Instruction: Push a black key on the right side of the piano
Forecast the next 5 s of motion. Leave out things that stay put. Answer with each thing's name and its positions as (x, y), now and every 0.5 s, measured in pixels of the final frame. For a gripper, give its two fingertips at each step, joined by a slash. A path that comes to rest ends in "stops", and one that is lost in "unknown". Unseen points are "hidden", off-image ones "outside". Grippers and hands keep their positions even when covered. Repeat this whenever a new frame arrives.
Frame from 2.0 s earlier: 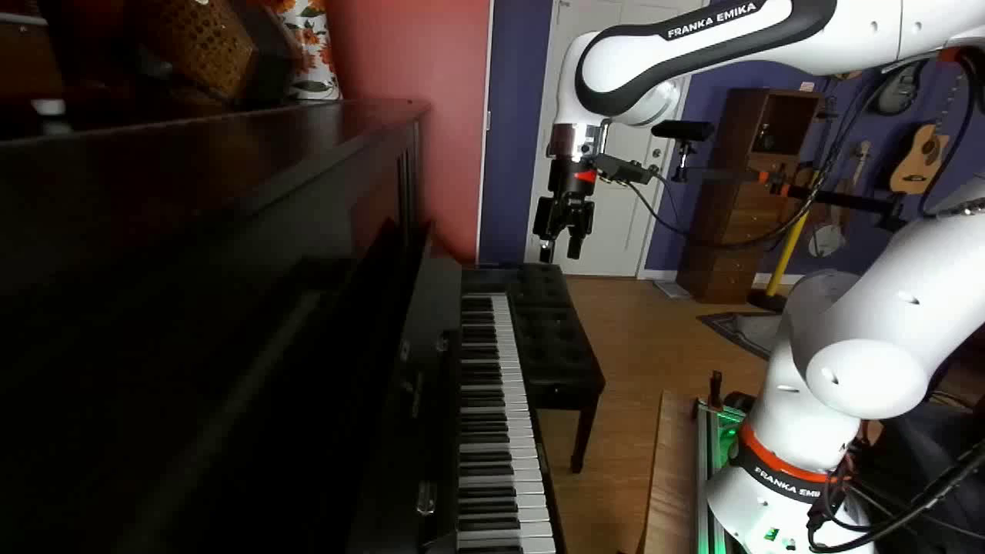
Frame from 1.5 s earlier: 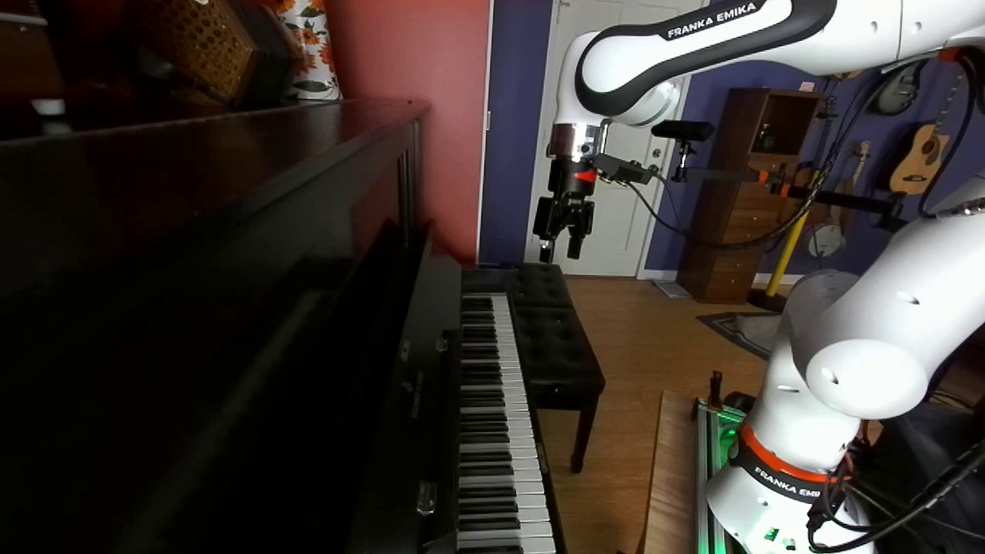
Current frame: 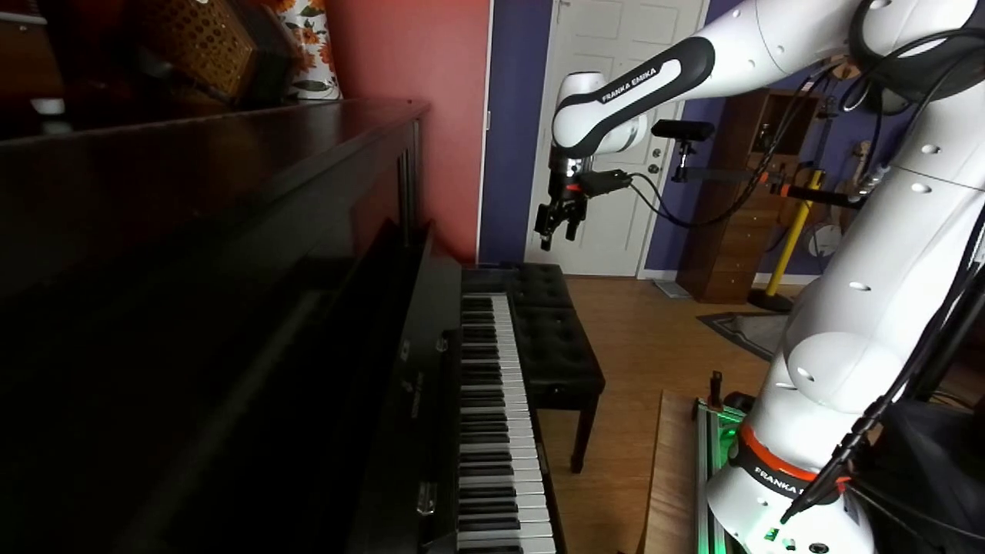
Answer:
black robot gripper: (545, 249)/(569, 239) (540, 247)/(556, 233) (535, 246)/(546, 229) (531, 246)/(540, 229) (524, 249)/(532, 232) (511, 258)/(520, 243) (501, 272)/(512, 255) (500, 280)/(512, 263) (498, 287)/(511, 269) stops

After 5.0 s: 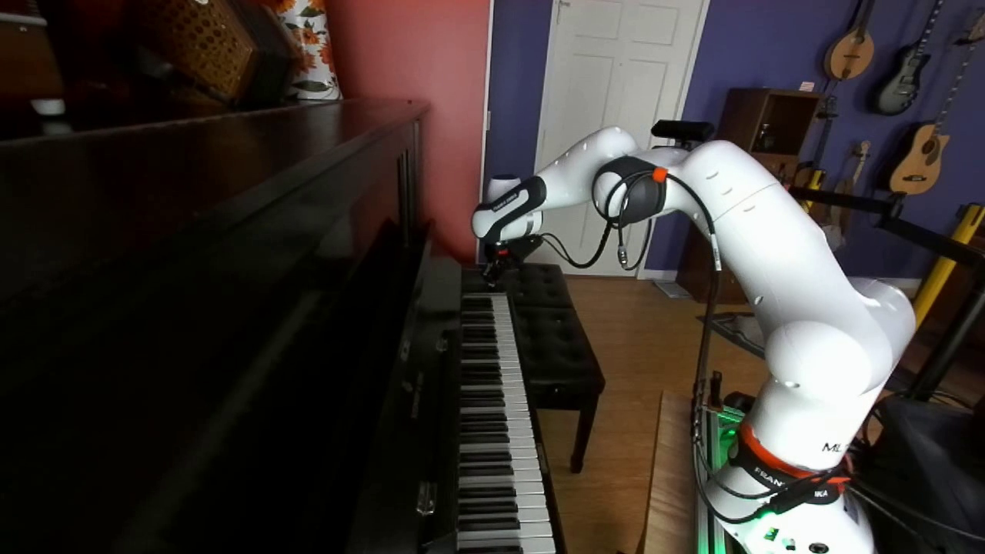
black robot gripper: (491, 286)/(505, 272) (488, 292)/(500, 277) (485, 296)/(495, 279) (485, 298)/(494, 281) (485, 298)/(494, 283) (485, 302)/(494, 285) (485, 302)/(494, 285) (481, 292)/(493, 279) (477, 282)/(494, 273) (474, 273)/(496, 266) (480, 266)/(500, 257)

